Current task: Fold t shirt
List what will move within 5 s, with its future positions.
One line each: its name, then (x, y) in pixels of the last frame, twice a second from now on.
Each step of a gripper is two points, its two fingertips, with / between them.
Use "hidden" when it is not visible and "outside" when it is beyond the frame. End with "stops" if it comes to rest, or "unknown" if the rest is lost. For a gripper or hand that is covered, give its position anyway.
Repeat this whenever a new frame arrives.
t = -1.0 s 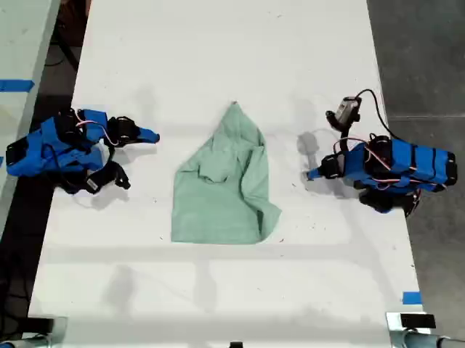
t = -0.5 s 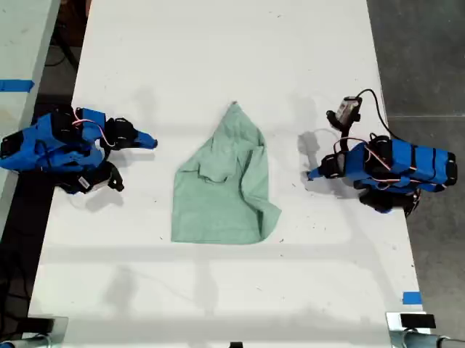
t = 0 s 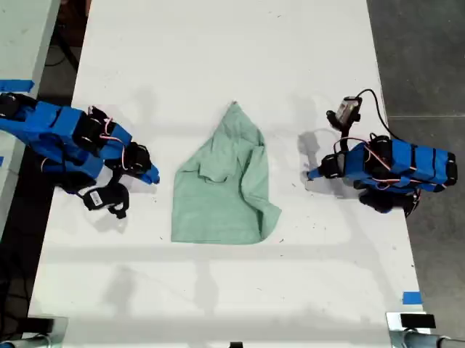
green cloth: (225, 187) (225, 187) (225, 187) (229, 186) (234, 185) (239, 184) stops
robot's left gripper: (154, 183)/(155, 183) (167, 208)/(175, 209) (179, 209)/(179, 209) (203, 198)/(203, 198) (230, 203)/(231, 203) (241, 213)/(247, 216) (229, 204)/(236, 207) (189, 153)/(190, 153) (155, 163)/(155, 163) (157, 148)/(157, 148) (157, 149)/(157, 149)

